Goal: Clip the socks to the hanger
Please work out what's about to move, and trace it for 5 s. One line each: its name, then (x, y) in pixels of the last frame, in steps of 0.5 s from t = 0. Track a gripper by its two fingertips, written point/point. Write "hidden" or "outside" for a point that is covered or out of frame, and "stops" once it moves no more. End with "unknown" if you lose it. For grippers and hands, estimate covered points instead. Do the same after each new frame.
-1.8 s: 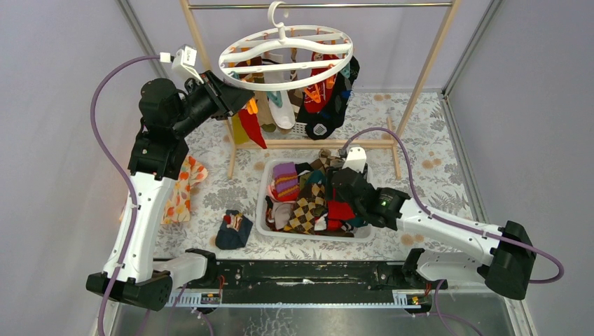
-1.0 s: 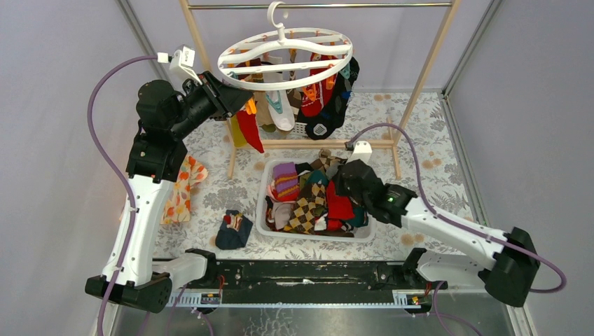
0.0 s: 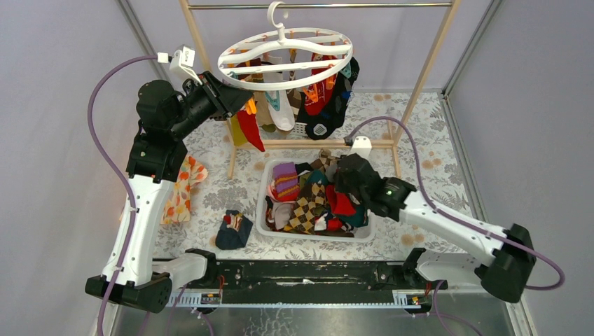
red sock with white bear: (340, 199) (335, 178) (307, 205) (308, 213) (307, 212) (306, 191) (287, 174) (271, 163) (267, 161) (266, 153) (266, 151)
orange clothes clip: (251, 105) (251, 105) (251, 104) (251, 104) (250, 104) (253, 103) (259, 104) (263, 108) stops
robot's left gripper: (247, 92)/(251, 91) (248, 92)/(251, 91) (247, 91)/(251, 90) (247, 91)/(251, 90) (247, 91)/(251, 90) (249, 90)/(252, 89) (259, 91)/(261, 90) (264, 95)/(266, 94) stops
robot's right gripper: (336, 176)/(336, 176) (329, 161)/(329, 161) (310, 176)/(310, 176) (318, 178)/(325, 182) (316, 179)/(321, 181) (308, 158)/(308, 158) (289, 142)/(289, 142) (272, 131)/(272, 131) (268, 125)/(268, 125) (268, 122)/(268, 122) (271, 116)/(271, 116)

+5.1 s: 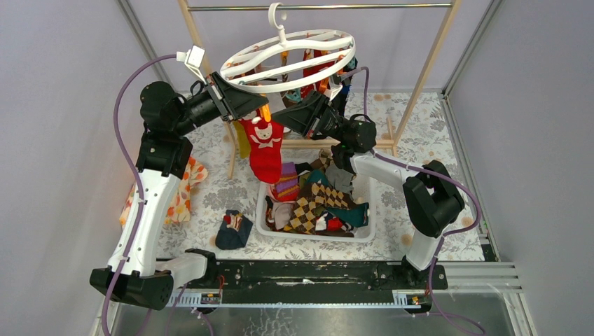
red sock with white bear: (265, 150) (270, 161) (279, 178) (279, 187) stops
orange clothes clip: (265, 111) (264, 105) (262, 94) (265, 89) (272, 94) (278, 96) (280, 96) (275, 96) (270, 95) (265, 95) (263, 95)
robot's right gripper: (272, 115)/(272, 115) (273, 109)/(273, 109) (276, 110)/(272, 105) (284, 128)/(283, 116) (293, 171)/(307, 155) (278, 125)/(289, 109) (285, 102)/(287, 88) (280, 105)/(278, 91) (274, 115)/(277, 105) (271, 104)/(271, 93) (268, 97)/(267, 91)

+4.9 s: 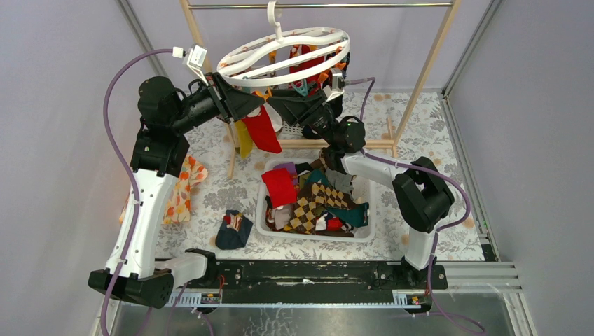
red sock with white bear: (279, 187) (279, 187) (279, 187) (279, 187) (279, 187) (279, 187) (279, 187) (279, 187) (279, 194) (277, 211) (287, 214)
robot's left gripper: (260, 97)/(264, 97) (253, 93)/(262, 94) (251, 89)/(261, 88) (254, 84)/(257, 84) stops
robot's right gripper: (268, 97)/(267, 91) (263, 100)/(263, 100) (258, 99)/(258, 99) (255, 101)/(256, 101) (270, 151)/(286, 130) (293, 203)/(296, 179) (290, 209)/(289, 187) (291, 197)/(290, 188) (285, 187)/(285, 187) (280, 186)/(280, 186) (309, 187)/(309, 187)

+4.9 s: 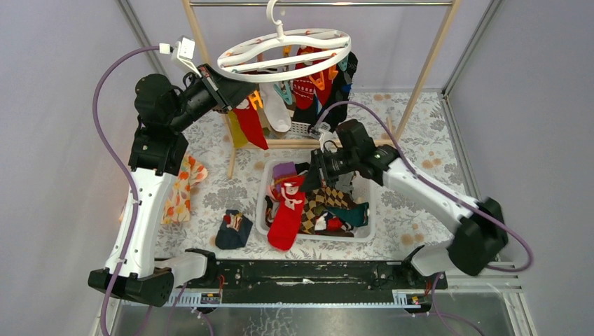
red sock with white bear: (287, 214) (291, 210) (291, 210) (291, 209) (290, 192) (276, 149) (268, 146) (266, 148) (276, 157) (270, 161) (285, 153)
white round clip hanger: (284, 54) (285, 54) (285, 54) (285, 54) (285, 54) (286, 55) (288, 55) (290, 55) (313, 64) stops
robot's right gripper: (301, 190)/(301, 190) (305, 181)/(313, 183) (305, 171)/(310, 172) (306, 178)/(306, 178) (300, 163)/(300, 163) (281, 126)/(281, 126) (271, 121)/(271, 121) (270, 120)/(270, 120) (274, 137)/(274, 137) (269, 134)/(269, 134) (279, 134)/(279, 134)

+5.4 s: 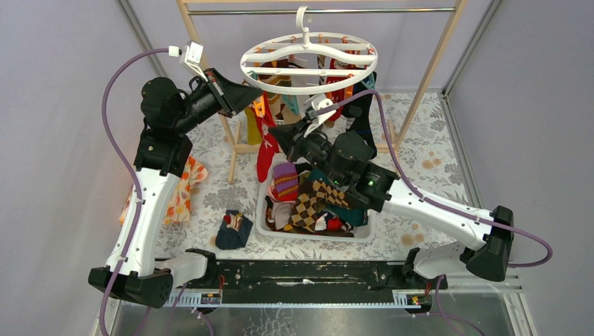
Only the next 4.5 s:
red sock with white bear: (267, 151) (271, 149) (271, 148) (270, 149) (264, 142) (266, 126) (270, 125) (263, 128) stops
orange clothes clip: (259, 106) (259, 105) (259, 105) (259, 105) (260, 101) (261, 96) (261, 95) (254, 94) stops
robot's left gripper: (260, 88)/(260, 88) (260, 88)/(260, 88) (260, 88)/(260, 88) (260, 88)/(260, 88) (258, 87)/(261, 87) (251, 86)/(265, 87) (218, 108)/(242, 113) (205, 163)/(226, 163) (207, 168)/(228, 167) (216, 159)/(238, 160)
robot's right gripper: (271, 128)/(271, 128) (268, 124)/(268, 124) (268, 123)/(268, 123) (265, 119)/(265, 119) (260, 113)/(260, 113) (258, 114)/(263, 111) (299, 151)/(328, 138) (389, 160)/(418, 168) (413, 173)/(436, 187) (398, 173)/(422, 181)

